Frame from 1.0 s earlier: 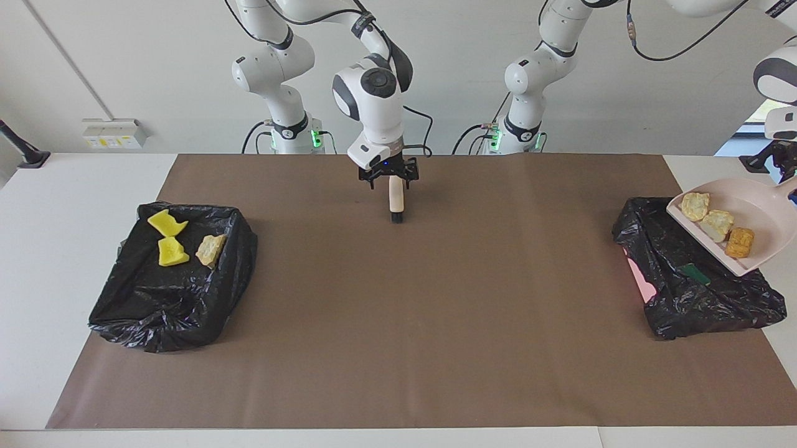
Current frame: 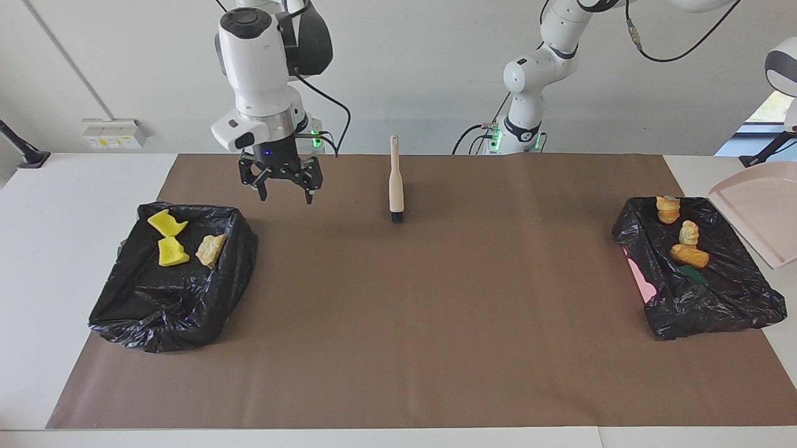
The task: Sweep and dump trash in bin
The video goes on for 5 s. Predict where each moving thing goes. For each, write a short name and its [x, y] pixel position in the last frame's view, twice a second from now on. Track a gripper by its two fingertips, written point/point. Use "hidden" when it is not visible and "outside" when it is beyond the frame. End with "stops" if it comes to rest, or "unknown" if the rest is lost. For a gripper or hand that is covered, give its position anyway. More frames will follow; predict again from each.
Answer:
pink dustpan: [767, 210] [710, 236] [619, 266] [529, 275] [455, 299] [410, 314] [405, 321] stops
robot's left gripper: outside [759, 188]/[774, 197] [645, 212]/[660, 220] [537, 220]/[551, 224] [452, 247]/[465, 248] [403, 265]/[416, 265] [398, 278]/[411, 278] [401, 272]/[439, 273] [499, 220]/[542, 223] [562, 151]/[609, 156] [594, 138]/[642, 144]
robot's right gripper: [268, 198]/[309, 201] [216, 163]/[261, 169] [169, 124]/[214, 130] [166, 132]/[213, 134] [169, 141]/[216, 142] [166, 145]/[211, 146] [171, 146]/[216, 146] [169, 148]/[214, 149] [181, 148]/[225, 150] stops

